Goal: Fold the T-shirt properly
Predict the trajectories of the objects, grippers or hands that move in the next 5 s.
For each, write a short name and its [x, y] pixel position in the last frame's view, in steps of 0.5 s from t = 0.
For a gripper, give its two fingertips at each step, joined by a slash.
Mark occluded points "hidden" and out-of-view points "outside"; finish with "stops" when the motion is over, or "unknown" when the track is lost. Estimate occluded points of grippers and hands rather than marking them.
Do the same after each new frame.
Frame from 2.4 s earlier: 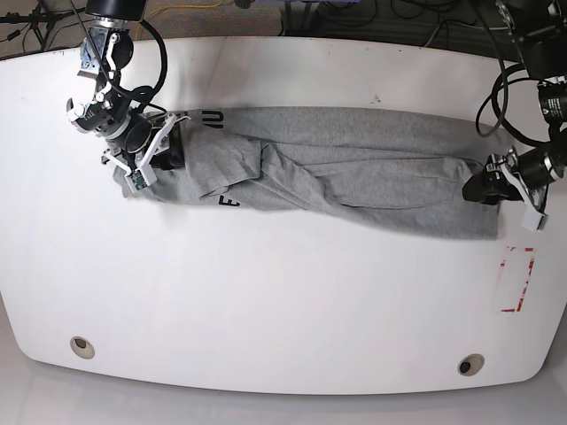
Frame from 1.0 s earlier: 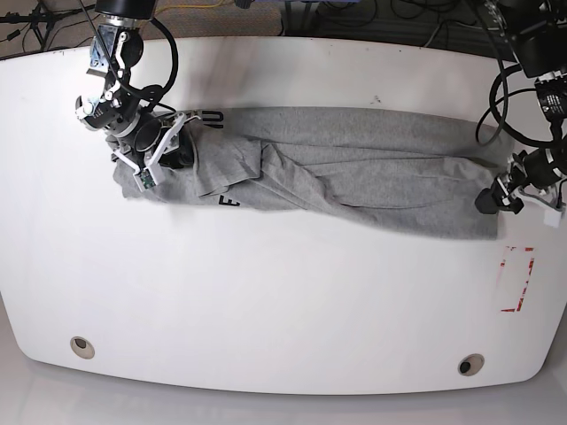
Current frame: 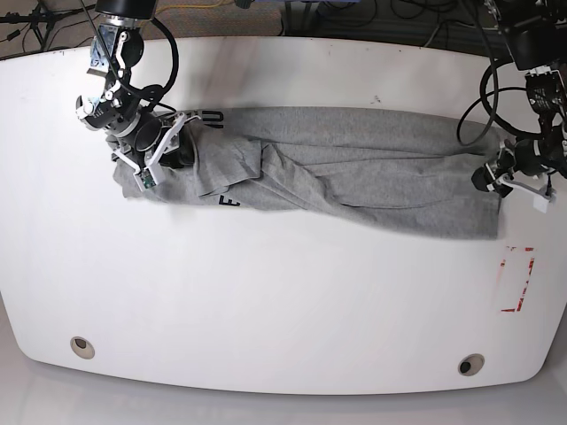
grey T-shirt with black lettering: [317, 166] [317, 166] [317, 166] [316, 167] [316, 167] [316, 167] [316, 167] [317, 167] [320, 167] [323, 167] [333, 163]
robot's left gripper: [500, 179]/[483, 193] [511, 178]/[491, 191] [512, 181]/[491, 193] [493, 176]/[472, 186] [487, 180]/[466, 191] [492, 183]/[471, 194] [488, 185]/[473, 192] [476, 191]/[474, 192] [488, 210]/[486, 210] [503, 215]/[501, 215] [517, 194]/[516, 194]

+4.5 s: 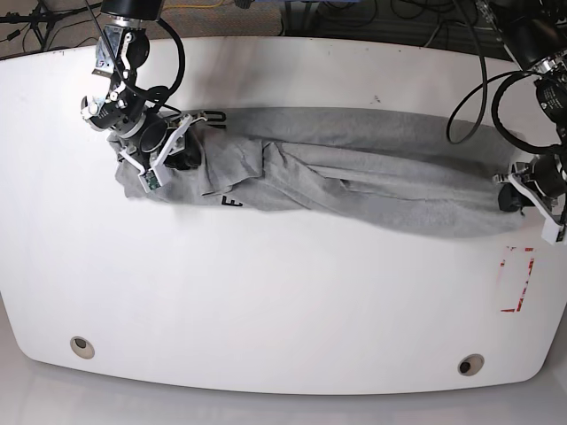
grey T-shirt with black lettering: [323, 167] [333, 163] [338, 157] [335, 155] [335, 155] [335, 155] [335, 155] [335, 155] [335, 155] [335, 153] [333, 150]
robot's left gripper: [503, 215]/[501, 215] [517, 194]/[516, 194] [518, 159]/[517, 159] [535, 149]/[506, 140] [540, 163]/[510, 151] [561, 164]/[539, 170] [542, 182]/[520, 187] [532, 174]/[510, 180] [516, 173]/[494, 174] [498, 163]/[495, 163] [497, 164]/[494, 163]

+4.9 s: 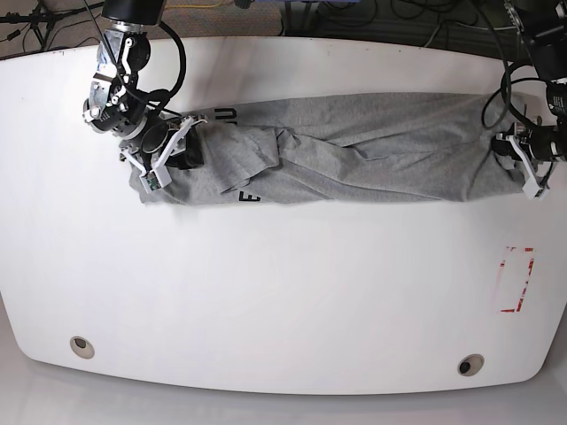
grey T-shirt with black lettering: [337, 149] [316, 156] [296, 157] [283, 157] [279, 157] [280, 155] [281, 154] [282, 155] [283, 157] [280, 161] [278, 162]
robot's left gripper: [498, 159]/[495, 158] [452, 191]/[449, 189] [379, 183]/[377, 180] [330, 192]/[327, 189] [327, 192]/[319, 185] [287, 216]/[270, 203] [355, 220]/[335, 208] [385, 189]/[380, 186] [393, 169]/[388, 168] [394, 174]/[389, 173] [393, 174]/[389, 173]
robot's right gripper: [197, 165]/[190, 168] [197, 165]/[189, 168] [197, 165]/[189, 168] [197, 165]/[189, 168] [197, 165]/[189, 168] [197, 165]/[189, 168] [197, 165]/[190, 168] [195, 185]/[186, 189] [174, 198]/[133, 207] [118, 195]/[85, 186] [122, 167]/[100, 155]

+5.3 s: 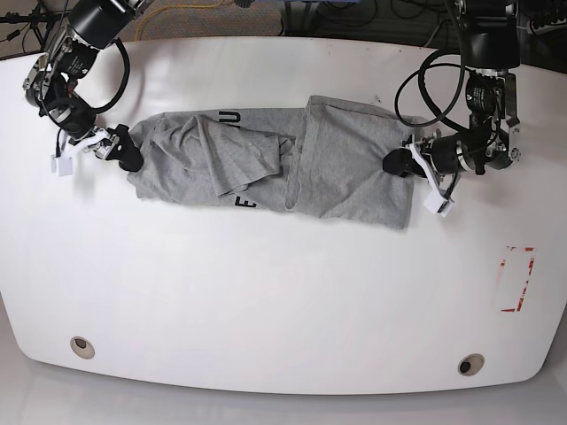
grey T-shirt with black lettering: [278, 162] [274, 164] [269, 166] [244, 181] [231, 194] [241, 198] [249, 199] [251, 198] [250, 197] [250, 197] [263, 198]
robot's left gripper: [393, 174]/[389, 173] [393, 174]/[389, 173] [382, 175]/[378, 174] [350, 197]/[345, 196] [317, 204]/[313, 203] [298, 202]/[287, 200] [295, 199]/[284, 198] [294, 198]/[283, 197] [294, 198]/[283, 197] [295, 200]/[277, 200] [297, 206]/[278, 207]
robot's right gripper: [135, 170]/[114, 159] [174, 176]/[151, 168] [161, 169]/[160, 169] [135, 178]/[133, 177] [158, 204]/[156, 204] [198, 228]/[196, 228] [226, 224]/[224, 225] [254, 229]/[252, 229] [283, 219]/[256, 228] [290, 239]/[251, 256] [299, 224]/[262, 246]

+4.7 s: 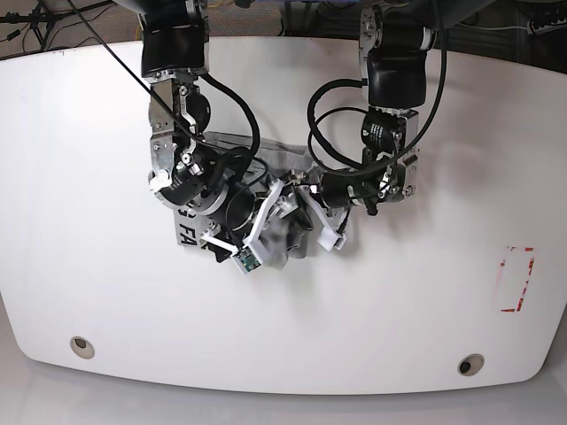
grey T-shirt with black lettering: [251, 197] [270, 199] [290, 200] [303, 201] [307, 201] [308, 201] [308, 202] [308, 204] [310, 203] [314, 202] [318, 200]
robot's left gripper: [294, 203]/[275, 204] [310, 209]/[293, 211] [360, 229]/[346, 233] [382, 250]/[369, 253] [500, 263]/[488, 269] [537, 241]/[523, 249] [528, 213]/[514, 220] [525, 200]/[511, 207] [518, 194]/[504, 202] [513, 194]/[499, 202] [475, 221]/[460, 225]
robot's right gripper: [305, 232]/[268, 254] [294, 223]/[257, 245] [286, 221]/[250, 244] [287, 222]/[253, 243] [294, 218]/[260, 239] [350, 210]/[318, 235] [381, 192]/[355, 221] [372, 196]/[358, 212] [375, 209]/[371, 214] [382, 191]/[373, 202] [392, 201]/[362, 235]

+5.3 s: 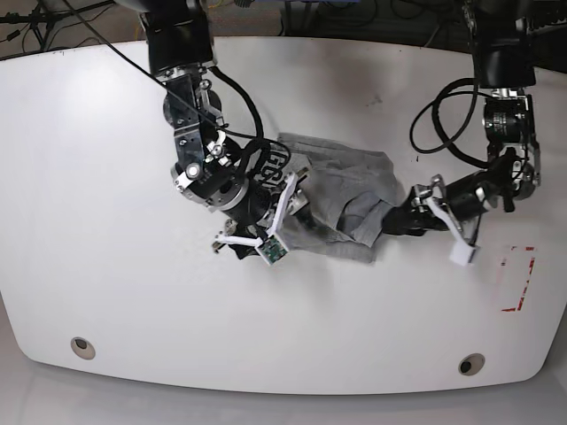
grey T-shirt with black lettering: [320, 197] [318, 197] [316, 196] [312, 203] [311, 198] [309, 195] [308, 193] [302, 211] [305, 211] [309, 209] [310, 210]
robot's left gripper: [418, 239]/[401, 239] [351, 226]/[333, 224] [359, 211]/[339, 208] [349, 231]/[329, 224] [362, 263]/[343, 248] [354, 210]/[336, 192] [349, 172]/[330, 158] [345, 215]/[327, 206] [385, 223]/[366, 210] [401, 258]/[380, 248] [405, 264]/[383, 258]
robot's right gripper: [321, 230]/[294, 252] [298, 247]/[273, 264] [282, 230]/[268, 239] [259, 213]/[247, 220] [256, 190]/[242, 198] [251, 218]/[237, 227] [238, 208]/[224, 215] [259, 179]/[246, 187] [263, 185]/[250, 194] [242, 248]/[213, 261] [263, 274]/[234, 282]

